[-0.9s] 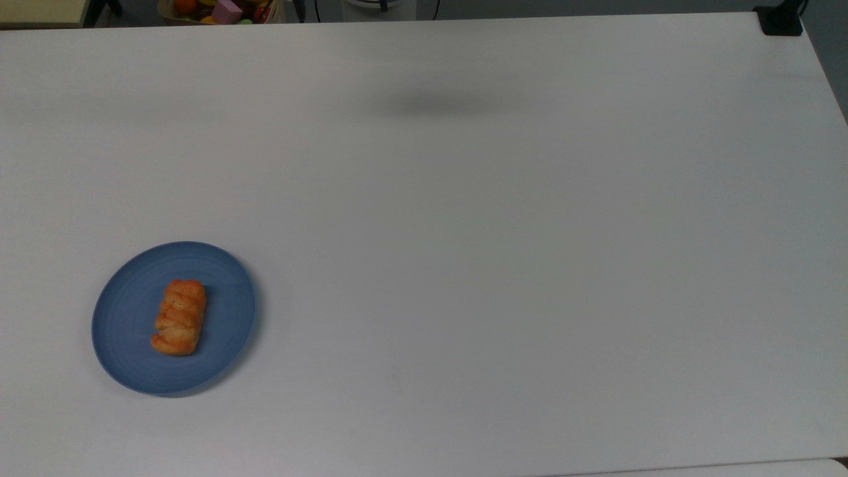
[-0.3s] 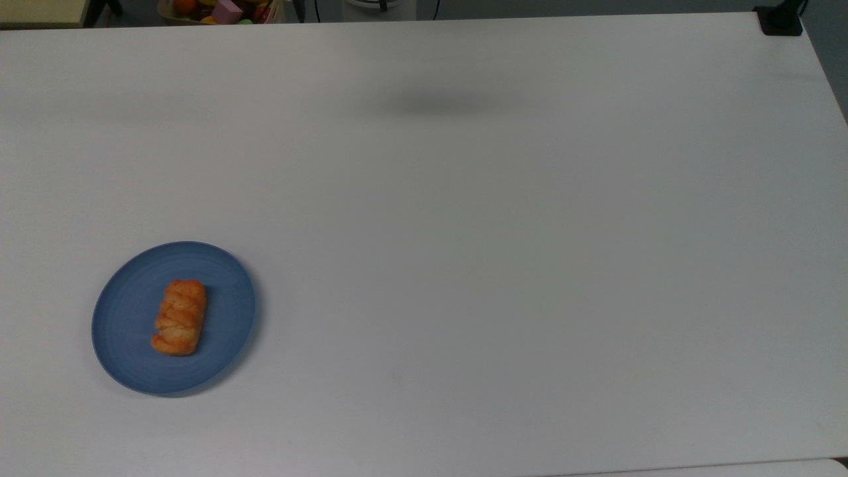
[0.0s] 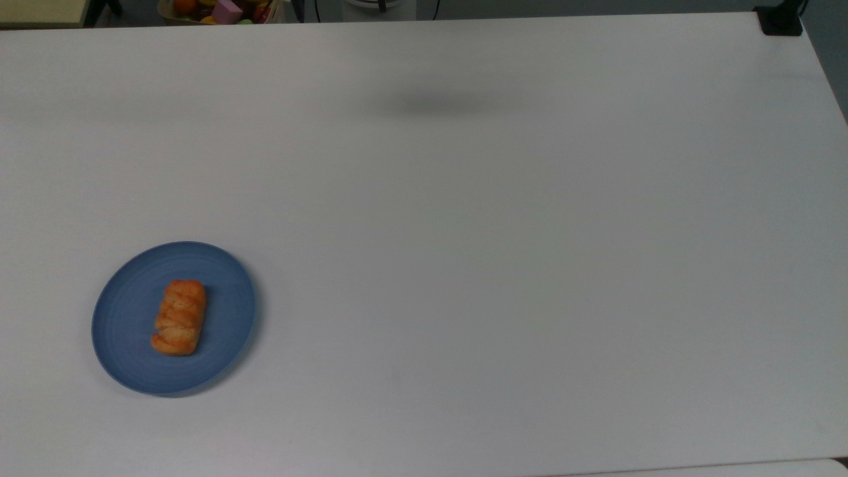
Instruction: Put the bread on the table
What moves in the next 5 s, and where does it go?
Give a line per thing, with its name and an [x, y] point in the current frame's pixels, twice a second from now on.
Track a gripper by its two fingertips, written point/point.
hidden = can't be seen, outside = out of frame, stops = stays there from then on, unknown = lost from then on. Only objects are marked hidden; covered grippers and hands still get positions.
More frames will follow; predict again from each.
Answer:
golden bread loaf: [179, 318] [179, 318] [179, 318] [179, 318] [179, 318] [179, 318] [179, 318] [179, 318] [179, 318] [181, 308] [198, 243]
gripper: [304, 16]/[379, 9] [304, 29]/[377, 23] [248, 75]/[324, 70] [184, 136]/[259, 132] [131, 212]/[203, 211] [111, 259]/[181, 263] [126, 291]/[191, 299] [148, 309]/[211, 315] [161, 313]/[206, 316] [168, 315]/[195, 316] [168, 260]/[199, 262]

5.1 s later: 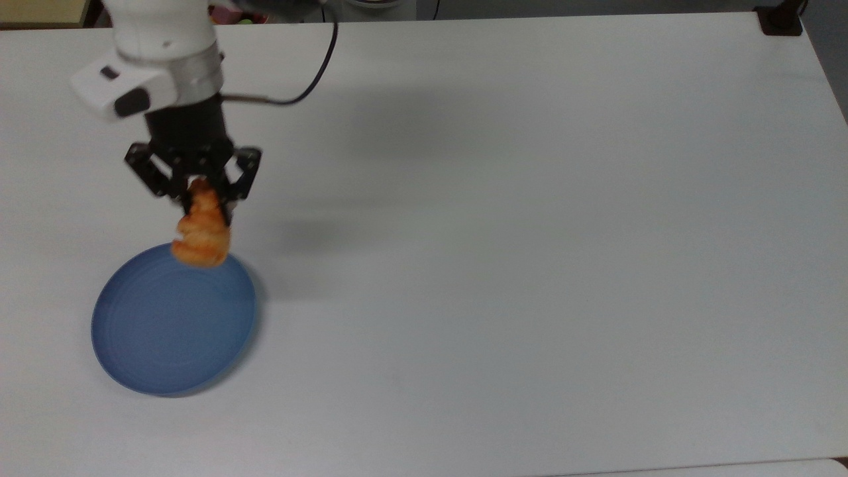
golden bread loaf: [203, 227] [351, 120] [482, 59] [573, 49] [602, 69] [609, 97] [604, 100] stops
gripper: [190, 225]/[221, 226] [330, 119]/[360, 114] [463, 57]/[492, 50] [565, 37]/[590, 28] [594, 69]/[617, 60] [597, 95]/[619, 89] [592, 102]/[614, 95] [577, 102]/[622, 89] [546, 92]/[600, 87] [458, 43]/[524, 53] outside

